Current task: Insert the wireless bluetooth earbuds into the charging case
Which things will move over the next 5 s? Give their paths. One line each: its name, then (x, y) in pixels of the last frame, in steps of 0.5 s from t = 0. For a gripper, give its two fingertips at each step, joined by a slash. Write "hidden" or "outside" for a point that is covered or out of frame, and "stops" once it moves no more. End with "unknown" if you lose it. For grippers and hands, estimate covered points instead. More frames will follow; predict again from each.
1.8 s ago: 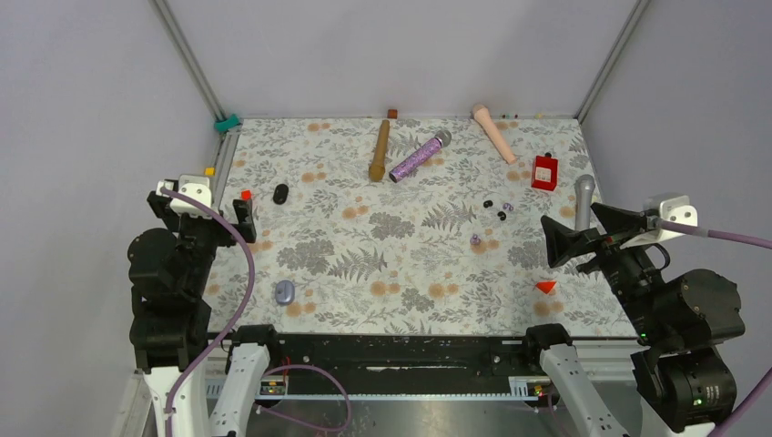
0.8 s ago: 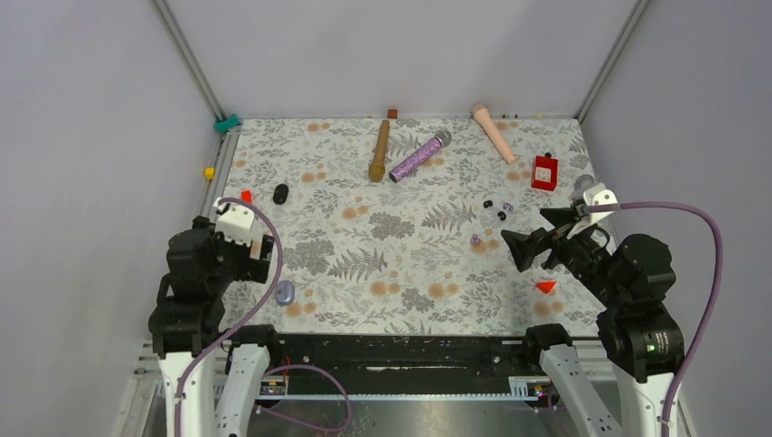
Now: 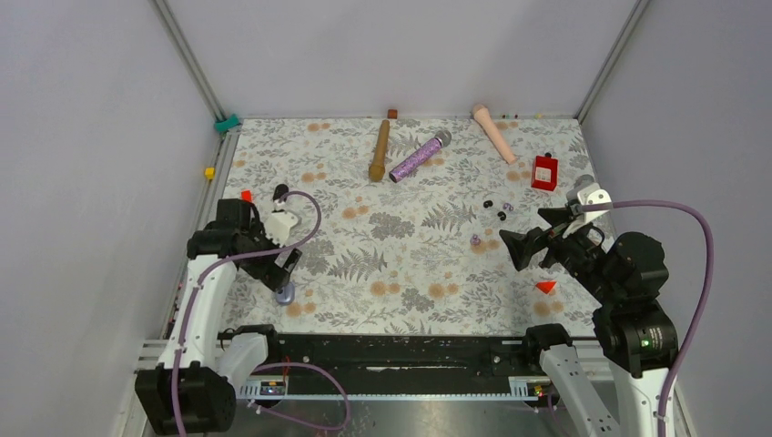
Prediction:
lavender charging case: (285, 292) (285, 292) hidden hidden hidden hidden (392, 226) (395, 229) hidden hidden hidden
robot's left gripper: (260, 261)/(288, 282) (271, 277)/(292, 297) (276, 284)/(296, 305) (278, 285)/(291, 298) (319, 240)/(331, 255) (371, 205)/(383, 222) (389, 217)/(399, 236) (393, 220)/(402, 239) (393, 222)/(402, 241) (392, 222)/(402, 241) (383, 211)/(398, 243)
robot's right gripper: (501, 228)/(537, 208) (500, 226)/(536, 207) (500, 226)/(536, 207) (500, 226)/(536, 207) (482, 212)/(513, 197) (444, 186)/(464, 188) (409, 199)/(425, 201) (391, 216)/(406, 216) (390, 228)/(405, 225) (391, 228)/(397, 227) (396, 227)/(403, 223)

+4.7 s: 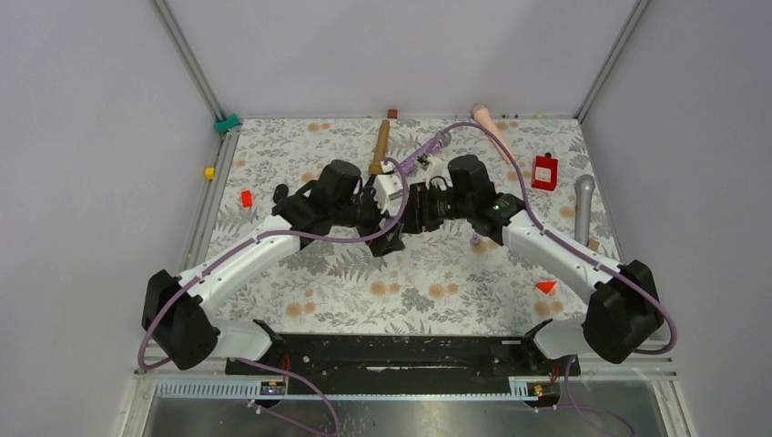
lavender charging case: hidden hidden (420, 244) (420, 252) (419, 258) (419, 261) (419, 263) (419, 264) (419, 264) (409, 238) (363, 204)
robot's left gripper: (390, 217)/(405, 246) (368, 198)/(381, 235) (401, 227)/(394, 265) (415, 253)/(407, 279) (419, 257)/(411, 280) (419, 265)/(414, 278) (418, 267)/(415, 275) (419, 269)/(416, 278) (415, 269)/(412, 278) (405, 243)/(404, 252) (362, 211)/(363, 220)
robot's right gripper: (391, 229)/(397, 227) (403, 220)/(409, 213) (419, 244)/(421, 234) (426, 263)/(427, 252) (420, 263)/(420, 252) (419, 264)/(420, 253) (419, 265)/(419, 255) (420, 269)/(421, 245) (429, 264)/(432, 236) (442, 242)/(455, 209) (468, 213)/(494, 196)

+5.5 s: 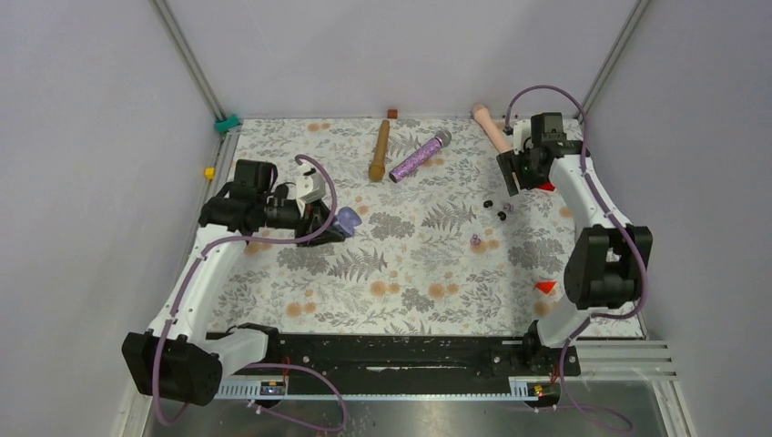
robot's right gripper: (509, 192)/(534, 183) (525, 192)/(543, 186) (519, 190)/(529, 186) (510, 198)/(518, 195) (508, 204)/(516, 201) (501, 205)/(509, 202) (495, 208)/(503, 203) (491, 212)/(499, 207) (478, 218)/(485, 212) (487, 224)/(496, 214) (487, 221)/(496, 212)

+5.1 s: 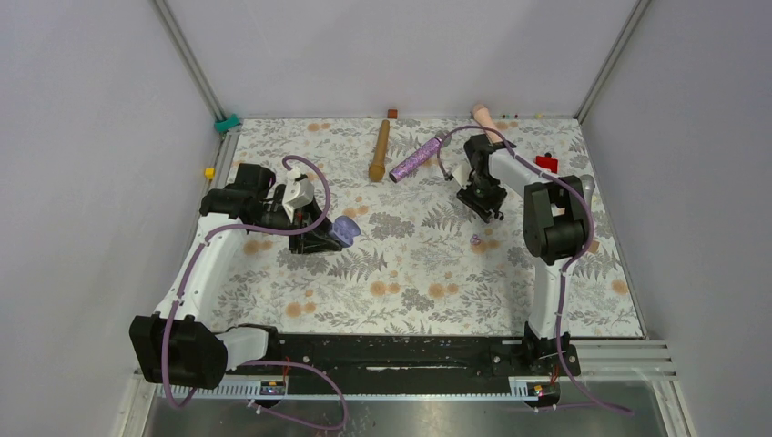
purple earbud: hidden hidden hidden hidden (486, 224) (458, 234) (442, 242) stops
robot's right gripper: (487, 222)/(495, 212) (489, 224)/(496, 214) (484, 224)/(489, 216) (485, 223)/(488, 218) (484, 224)/(487, 221) (448, 227)/(450, 225) (426, 240)/(429, 235) (440, 247)/(443, 241) (436, 250)/(439, 244) stops

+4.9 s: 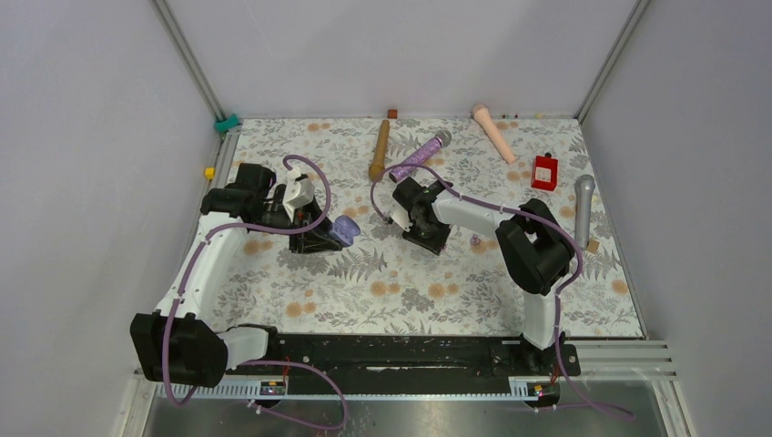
purple earbud: (443, 246) (444, 245) (446, 245) (448, 243) (448, 243) (449, 243) (449, 243) (450, 241) (451, 237) hidden (419, 205)
robot's right gripper: (438, 254)/(441, 247) (438, 252)/(442, 245) (439, 249)/(443, 241) (442, 249)/(445, 240) (443, 246)/(446, 238) (444, 243)/(447, 238) (447, 244)/(448, 239) (448, 240)/(448, 239) (447, 223)/(447, 223) (442, 190)/(442, 190) (425, 201)/(425, 201)

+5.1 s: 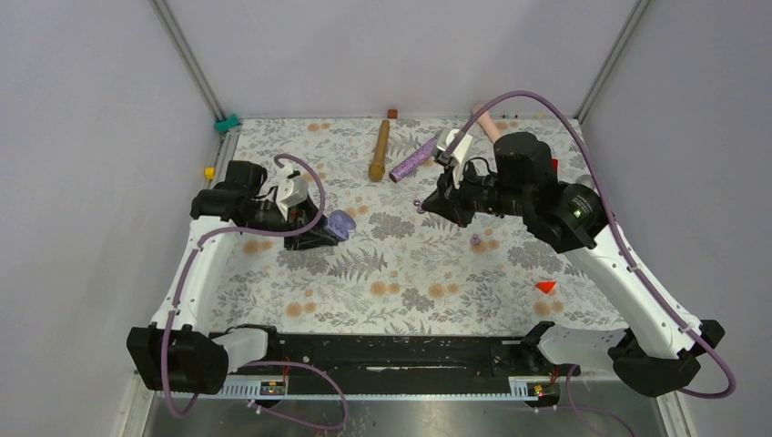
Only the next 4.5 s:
purple earbud: (419, 205) (405, 215) (383, 227) (372, 231) (369, 230) (365, 233) (361, 239) (357, 245) stops
robot's right gripper: (422, 204)/(423, 204) (409, 213)/(409, 213) (385, 218)/(385, 218) (376, 227)/(377, 226) (373, 231)/(373, 229) (361, 235)/(362, 234) (359, 240)/(360, 238) (357, 242)/(357, 240) stops

